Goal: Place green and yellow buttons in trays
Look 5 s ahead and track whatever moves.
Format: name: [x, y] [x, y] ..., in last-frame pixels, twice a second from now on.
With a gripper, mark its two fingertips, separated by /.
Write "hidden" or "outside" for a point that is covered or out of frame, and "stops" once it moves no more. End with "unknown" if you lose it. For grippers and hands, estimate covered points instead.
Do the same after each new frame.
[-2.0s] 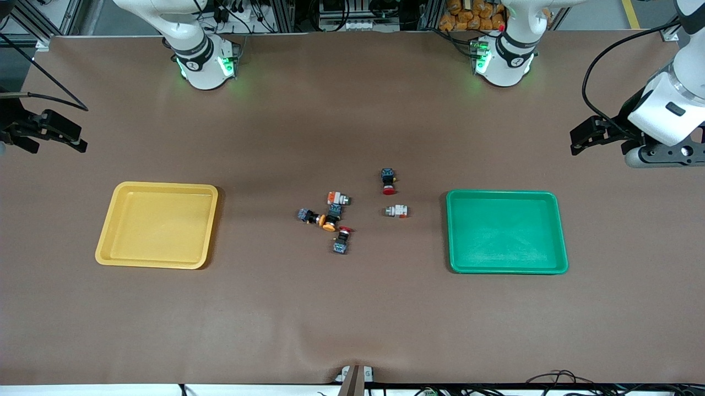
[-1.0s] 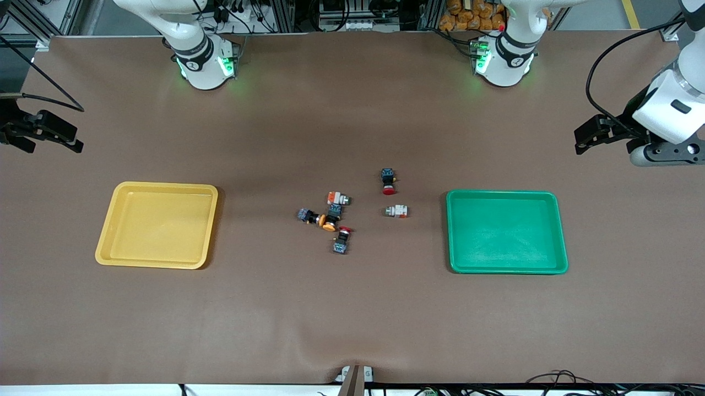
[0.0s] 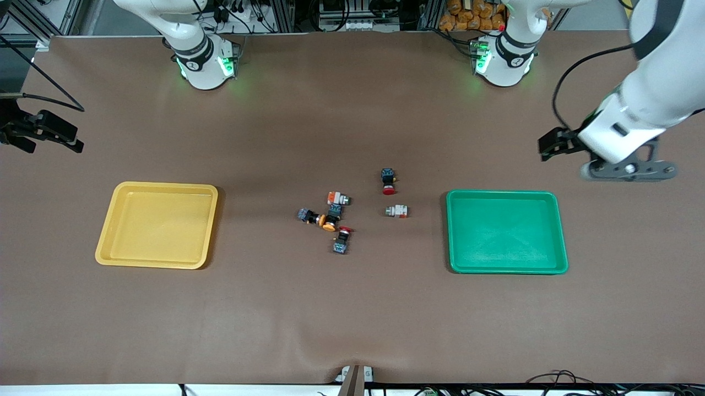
robot's left gripper: [545, 159]/[590, 159] [482, 181]/[522, 182] [407, 191]/[441, 190] [387, 203]/[417, 201] [381, 211]/[409, 209] [381, 211]/[402, 210] [385, 217]/[405, 216] [395, 224]/[416, 222] [439, 231]/[462, 228] [493, 239]/[515, 235] [509, 241]/[529, 236]
robot's right gripper: [36, 149]/[81, 149] [37, 149]/[81, 149] [38, 149]/[82, 149] [37, 150]/[81, 149] [37, 151]/[81, 150] [37, 151]/[81, 150] [50, 161]/[92, 161] [83, 189]/[121, 189] [127, 192]/[158, 202] [201, 205]/[225, 226] [269, 211]/[283, 237]

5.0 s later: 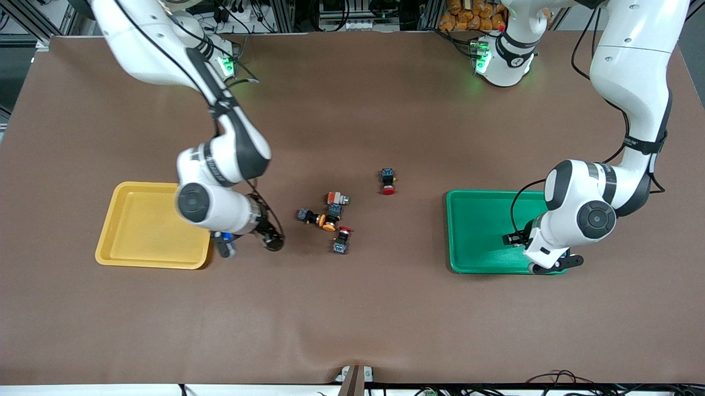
black push button with yellow cap: [311, 217] [311, 217] [311, 217] [312, 217] [290, 213] [239, 212] [186, 216] [147, 223] [141, 228] hidden hidden
robot's left gripper: [509, 241]/[529, 236] [514, 237]/[533, 233] [511, 238]/[538, 232] [503, 241]/[531, 235] [460, 236]/[490, 230] [407, 214]/[437, 214] [356, 198]/[385, 200] [333, 193]/[362, 195] [325, 191]/[353, 194] stops
robot's right gripper: [269, 211]/[283, 237] [297, 209]/[307, 236] [305, 199]/[313, 226] [304, 206]/[309, 220] [288, 205]/[296, 218] [223, 206]/[235, 217] [171, 212]/[185, 221] [134, 223]/[149, 228] [124, 228]/[142, 232] [120, 227]/[147, 234] [143, 218]/[170, 229]

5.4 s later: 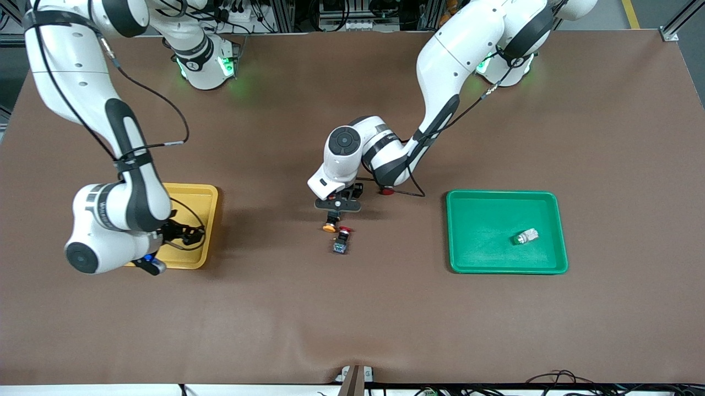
black push button with yellow cap: [332, 219] [332, 221] [332, 224] [332, 224] [332, 224] [332, 224] [332, 223] [312, 224] [250, 230] [221, 230] [191, 230]
robot's left gripper: [326, 197]/[345, 198] [338, 204]/[359, 204] [397, 220]/[420, 217] [465, 229]/[487, 225] [478, 230]/[500, 225] [480, 236]/[510, 230] [524, 243]/[559, 239] [561, 223]/[602, 217] [574, 182]/[623, 180] [576, 152]/[622, 151] [584, 151]/[629, 148]
robot's right gripper: [177, 212]/[202, 227] [209, 208]/[232, 225] [252, 212]/[277, 227] [298, 217]/[325, 227] [310, 215]/[338, 218] [317, 217]/[345, 219] [323, 213]/[343, 215] [306, 216]/[318, 218] [246, 214]/[260, 217] [209, 214]/[222, 219] [178, 220]/[191, 223]

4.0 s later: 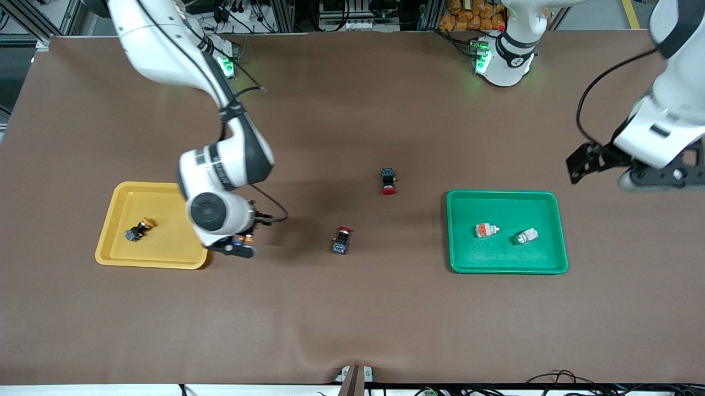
black push button with yellow cap: [250, 230] [221, 230] [191, 230] [179, 231] stops
robot's left gripper: [574, 182]/[623, 180] [576, 152]/[622, 151] [584, 151]/[629, 148] [584, 150]/[630, 147] [586, 150]/[632, 147] [587, 148]/[632, 146] [589, 142]/[634, 139] [587, 134]/[633, 131] [587, 133]/[633, 130] [589, 127]/[635, 124] [589, 127]/[635, 124]
robot's right gripper: [246, 214]/[260, 217] [209, 214]/[222, 219] [178, 220]/[191, 223] [173, 220]/[186, 223] [154, 222]/[183, 228] [134, 240]/[164, 248] [139, 244]/[172, 248] [124, 248]/[159, 251] [68, 215]/[106, 218] [34, 174]/[74, 183] [31, 154]/[69, 163]

